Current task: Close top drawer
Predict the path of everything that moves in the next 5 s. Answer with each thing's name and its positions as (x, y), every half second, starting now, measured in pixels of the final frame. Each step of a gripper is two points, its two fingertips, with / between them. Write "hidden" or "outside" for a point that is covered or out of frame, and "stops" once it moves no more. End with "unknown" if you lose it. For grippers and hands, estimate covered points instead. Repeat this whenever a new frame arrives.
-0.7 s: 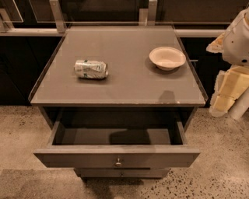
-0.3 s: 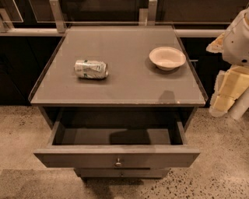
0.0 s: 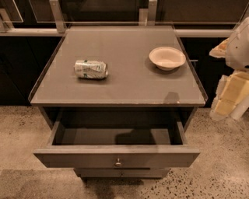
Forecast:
gray drawer with metal knob: (118, 137) (118, 137) (118, 137) (118, 137) (118, 137) (118, 137) (118, 137) (118, 137) (117, 134) (117, 129) (118, 128)
robot gripper with yellow fingers: (210, 54)/(216, 117) (214, 75)/(216, 133) (213, 97)/(213, 147) (209, 115)/(207, 154) (204, 125)/(201, 146) (203, 136)/(204, 141) (201, 158)/(202, 162) (194, 172)/(195, 175) (183, 162)/(184, 166) (177, 157)/(179, 161) (176, 158)/(178, 161)

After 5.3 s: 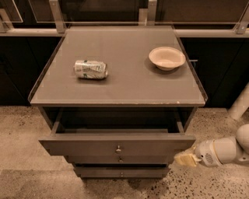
gray drawer with metal knob: (118, 128) (118, 125) (118, 122) (118, 119) stops
robot gripper with yellow fingers: (174, 156)/(176, 160) (167, 150)/(168, 153) (161, 144)/(162, 148) (157, 140)/(158, 144) (155, 137)/(156, 140) (154, 135)/(155, 138) (155, 135)/(156, 138) (163, 136)/(163, 139) (182, 139)/(182, 142) (199, 142)/(198, 146) (203, 140)/(195, 148)

